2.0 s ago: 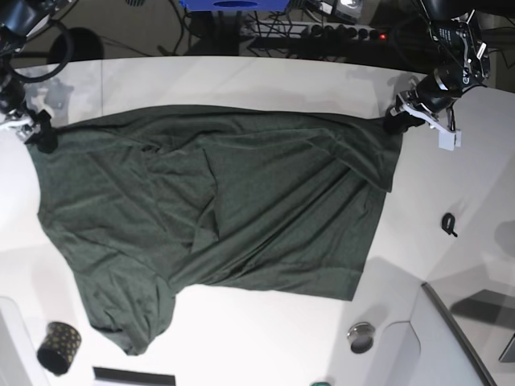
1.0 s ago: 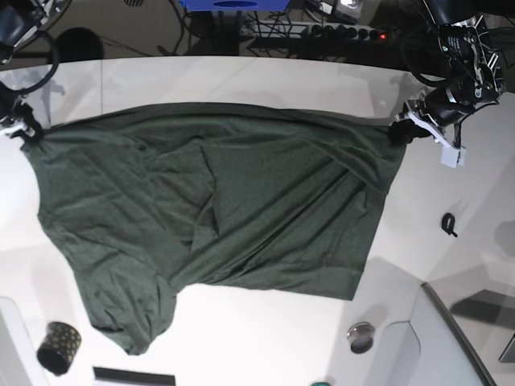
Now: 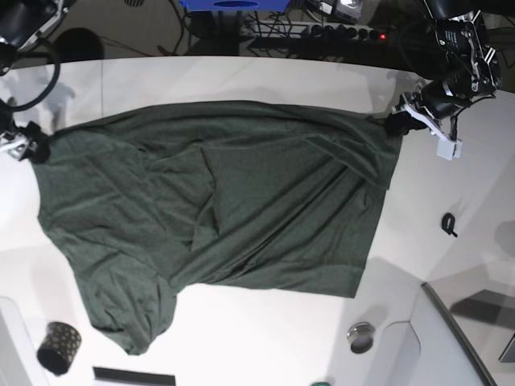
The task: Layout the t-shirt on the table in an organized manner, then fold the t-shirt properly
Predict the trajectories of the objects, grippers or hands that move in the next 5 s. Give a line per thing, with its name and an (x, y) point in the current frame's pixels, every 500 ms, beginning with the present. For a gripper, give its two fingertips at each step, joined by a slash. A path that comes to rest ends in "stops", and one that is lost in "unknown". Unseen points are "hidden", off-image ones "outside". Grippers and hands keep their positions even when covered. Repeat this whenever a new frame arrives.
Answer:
robot's right gripper: (45, 165)/(29, 153) (59, 150)/(58, 150) (59, 147)/(59, 146) (56, 142)/(55, 141) (56, 153)/(55, 153) (55, 177)/(55, 177) (32, 189)/(24, 178) (46, 146)/(37, 119) (44, 155)/(40, 128) (59, 162)/(52, 136) (61, 151)/(57, 137)

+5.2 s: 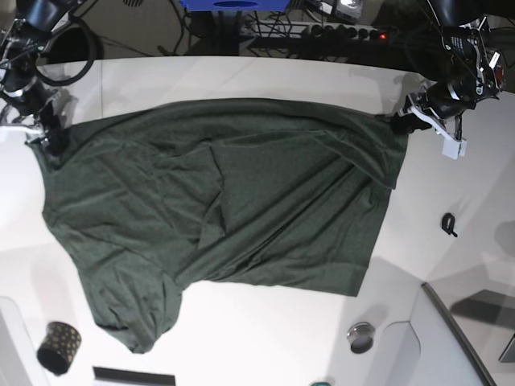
dark green t-shirt: (208, 203) (209, 202) (213, 198) (212, 181) (209, 170) stops
robot's left gripper: (397, 131)/(396, 131) (401, 137)/(400, 138) (429, 156)/(428, 156) (411, 120)/(410, 120) (410, 104)/(408, 104) (409, 103)/(408, 103) (409, 103)/(408, 103) (422, 104)/(394, 103) (477, 113)/(449, 119) (411, 173)/(411, 173) (410, 168)/(410, 168)
robot's right gripper: (61, 152)/(58, 138) (57, 133)/(57, 132) (40, 159)/(39, 157) (46, 122)/(46, 121) (47, 104)/(46, 103) (46, 103)/(46, 101) (49, 101)/(48, 99) (55, 110)/(48, 87) (19, 127)/(7, 102) (55, 241)/(30, 229) (82, 235)/(56, 227)

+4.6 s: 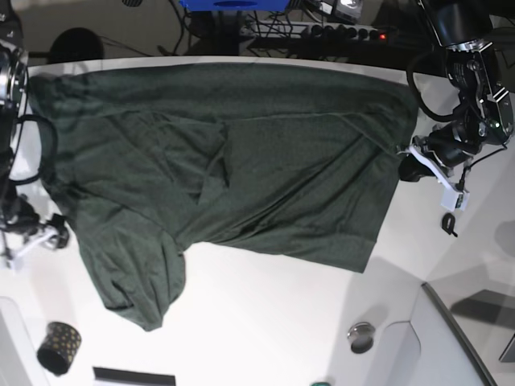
dark green t-shirt: (208, 168) (208, 168) (210, 167) (211, 167) (211, 166) (211, 165) (212, 165) (211, 166) (210, 166) (212, 164) (218, 160)
robot's left gripper: (404, 176)/(404, 176) (410, 162)/(410, 162) (406, 159)/(406, 159) (406, 158)/(406, 158) (406, 158)/(406, 158) (406, 156)/(406, 156) (409, 148)/(409, 148) (410, 146)/(410, 146) (414, 143)/(414, 143) (415, 145)/(415, 145) (412, 140)/(412, 140)
robot's right gripper: (65, 246)/(40, 235) (83, 235)/(62, 228) (74, 229)/(74, 229) (90, 227)/(90, 227) (108, 193)/(107, 193) (85, 266)/(64, 256) (101, 248)/(81, 238) (90, 248)/(90, 247) (90, 336)/(89, 336) (87, 383)/(86, 383) (137, 255)/(136, 255)

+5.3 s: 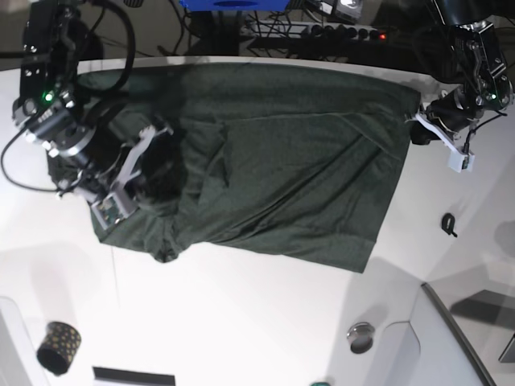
robot's left gripper: (414, 142)/(414, 142) (414, 152)/(414, 152) (415, 152)/(415, 152) (416, 141)/(416, 141) (442, 142)/(442, 142) (417, 147)/(417, 147) (347, 183)/(347, 183) (351, 164)/(351, 164) (357, 164)/(357, 164) (361, 163)/(361, 163) (391, 162)/(391, 162)
robot's right gripper: (158, 203)/(157, 204) (187, 160)/(186, 161) (275, 157)/(274, 157) (299, 130)/(270, 167) (228, 147)/(213, 153) (149, 198)/(134, 201) (88, 226)/(86, 226) (96, 209)/(95, 209) (93, 207)/(92, 207) (77, 208)/(76, 207) (63, 218)/(63, 218)

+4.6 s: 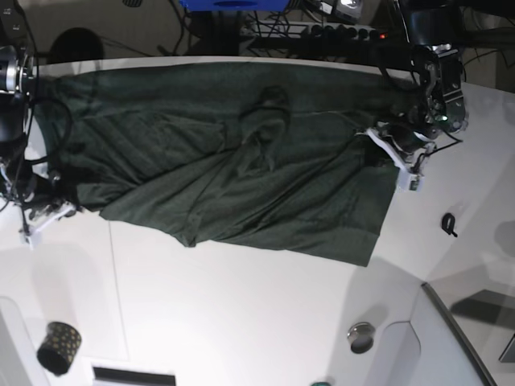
robot's left gripper: (369, 163)/(369, 163) (392, 160)/(392, 160) (393, 163)/(393, 163) (390, 154)/(390, 154) (393, 158)/(393, 158) (409, 171)/(409, 171) (416, 196)/(416, 196) (414, 232)/(389, 238) (381, 233)/(355, 239) (378, 230)/(378, 231) (396, 243)/(395, 243)
robot's right gripper: (75, 211)/(74, 210) (70, 224)/(70, 223) (93, 199)/(92, 199) (82, 210)/(81, 210) (76, 233)/(75, 233) (95, 243)/(71, 241) (104, 224)/(81, 224) (92, 222)/(91, 222) (92, 222)/(91, 222) (92, 222)/(91, 222) (88, 239)/(87, 239)

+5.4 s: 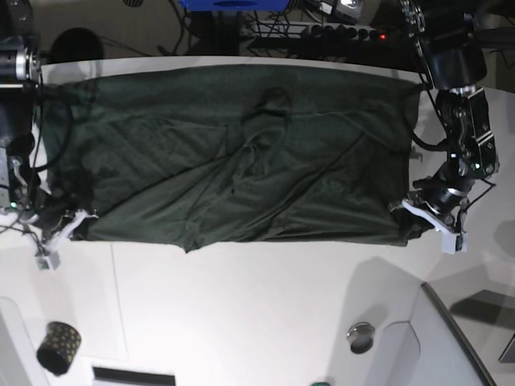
dark green t-shirt: (229, 156) (223, 145) (219, 135) (218, 132) (218, 130) (219, 128) (219, 127) (218, 127) (217, 127) (214, 126) (212, 125)
robot's left gripper: (407, 238)/(406, 238) (403, 190)/(402, 190) (418, 159)/(417, 159) (427, 168)/(426, 168) (423, 154)/(422, 154) (422, 139)/(421, 139) (412, 128)/(411, 127) (413, 129)/(412, 128) (414, 120)/(413, 120) (415, 129)/(414, 129) (416, 128)/(415, 128)
robot's right gripper: (88, 238)/(87, 238) (75, 210)/(75, 210) (76, 207)/(75, 207) (58, 215)/(57, 215) (65, 197)/(64, 197) (68, 173)/(68, 173) (80, 164)/(65, 165) (76, 198)/(75, 198) (51, 183)/(51, 183) (95, 199)/(94, 199) (161, 172)/(161, 172)

